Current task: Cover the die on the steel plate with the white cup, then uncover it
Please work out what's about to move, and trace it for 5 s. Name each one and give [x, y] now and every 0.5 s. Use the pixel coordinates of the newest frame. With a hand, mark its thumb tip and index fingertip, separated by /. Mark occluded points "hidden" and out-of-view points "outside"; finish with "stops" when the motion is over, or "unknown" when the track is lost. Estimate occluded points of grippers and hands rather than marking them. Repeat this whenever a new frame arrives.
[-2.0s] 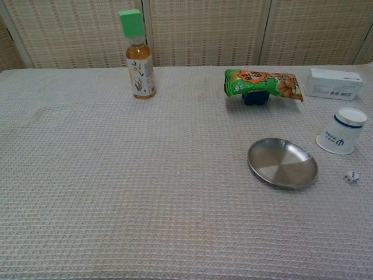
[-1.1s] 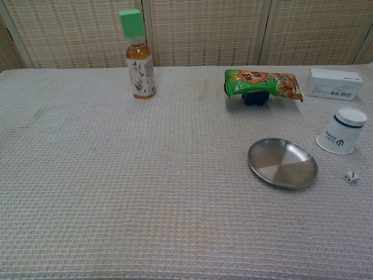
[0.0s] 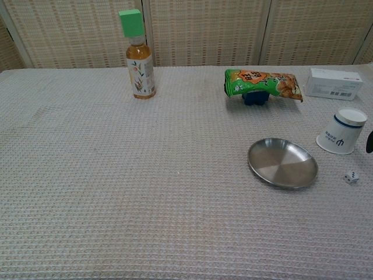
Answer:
white die: [351, 177] [351, 177] [351, 177] [351, 177] [351, 177] [351, 177] [351, 177] [351, 177] [343, 168] [307, 163] [278, 160]
black and silver robot hand: [372, 169]/[369, 152] [372, 181]/[363, 167] [372, 183]/[364, 171] [368, 183]/[358, 172] [364, 181]/[349, 169] [361, 182]/[346, 170] [357, 184]/[345, 176] [354, 181]/[347, 174] [346, 174]/[337, 164] [309, 168]/[302, 158] [300, 167]/[276, 135]

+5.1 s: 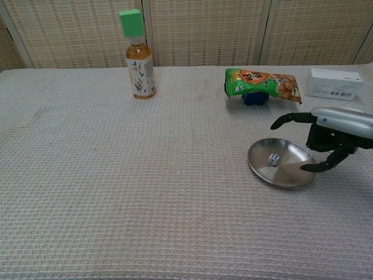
white paper cup: [342, 132] [342, 132] [342, 132] [342, 132] [342, 128] [336, 120] [311, 135] [301, 147] [296, 147] [294, 145] [294, 140]
round steel plate: [283, 163] [283, 163] [283, 163] [283, 163] [283, 163] [283, 163] [283, 163] [286, 161] [291, 160] stops
black and silver robot hand: [301, 167]/[272, 128] [326, 123]/[303, 82] [338, 127]/[314, 83] [337, 130]/[317, 96] [331, 128]/[320, 105] [321, 114]/[320, 102] [298, 126]/[297, 114] [287, 136]/[285, 125] [276, 136]/[274, 126] [272, 137]/[270, 127] [275, 136]/[274, 127]

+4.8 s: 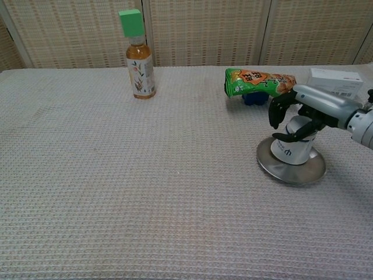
white paper cup: [294, 141] [294, 138] [287, 143] [295, 142] [297, 142] [291, 145] [290, 144] [289, 145] [291, 144] [286, 149] [294, 143]
black and silver robot hand: [273, 135]/[272, 125] [277, 138]/[276, 128] [268, 145]/[269, 139] [278, 140]/[279, 134] [280, 140]/[281, 135] [273, 144]/[273, 140] [271, 142]/[271, 139] [271, 144]/[271, 141] [273, 143]/[274, 139] [268, 150]/[268, 145] [275, 144]/[275, 138]

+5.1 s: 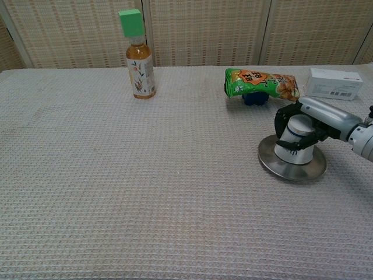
white paper cup: [297, 141] [291, 144] [283, 155] [291, 146] [287, 148] [288, 143] [283, 143] [296, 120] [360, 112] [370, 128] [358, 128]
round steel plate: [293, 157] [293, 156] [286, 164] [291, 157] [290, 157] [290, 155] [286, 156] stops
black and silver robot hand: [277, 142]/[278, 136] [272, 144]/[273, 139] [265, 157]/[264, 152] [272, 147]/[273, 142] [268, 149]/[268, 145] [269, 146]/[270, 141] [264, 146]/[264, 141] [276, 124]/[275, 117] [345, 108]/[347, 101] [353, 126]/[342, 100] [359, 136]/[341, 84]

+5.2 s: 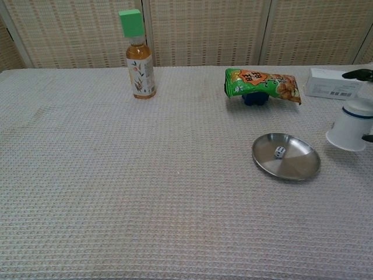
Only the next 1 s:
white paper cup: [352, 126] [340, 132] [336, 131]
black and silver robot hand: [363, 138]/[343, 76] [372, 131]/[351, 73] outside

